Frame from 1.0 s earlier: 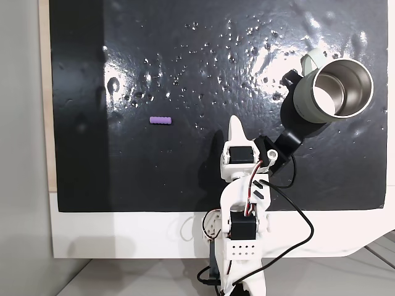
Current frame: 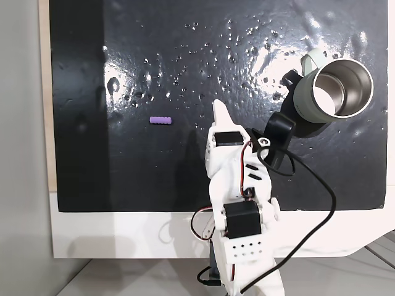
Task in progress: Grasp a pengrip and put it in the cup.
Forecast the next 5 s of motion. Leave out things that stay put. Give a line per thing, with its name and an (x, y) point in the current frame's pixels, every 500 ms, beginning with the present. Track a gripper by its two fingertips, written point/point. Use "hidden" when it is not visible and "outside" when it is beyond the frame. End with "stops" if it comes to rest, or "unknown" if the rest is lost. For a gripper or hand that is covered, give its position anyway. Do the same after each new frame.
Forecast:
purple pen grip: (160, 120) hidden hidden hidden hidden hidden hidden hidden hidden hidden (278, 90)
gripper: (219, 114)/(219, 132) (188, 104)/(188, 129) (158, 120)/(164, 147) (169, 111)/(171, 137) (165, 120)/(166, 144) (169, 123)/(170, 145) (165, 118)/(166, 136) (166, 119)/(166, 120) (156, 101)/(156, 102) (196, 81)/(196, 82) (301, 91)/(300, 92)

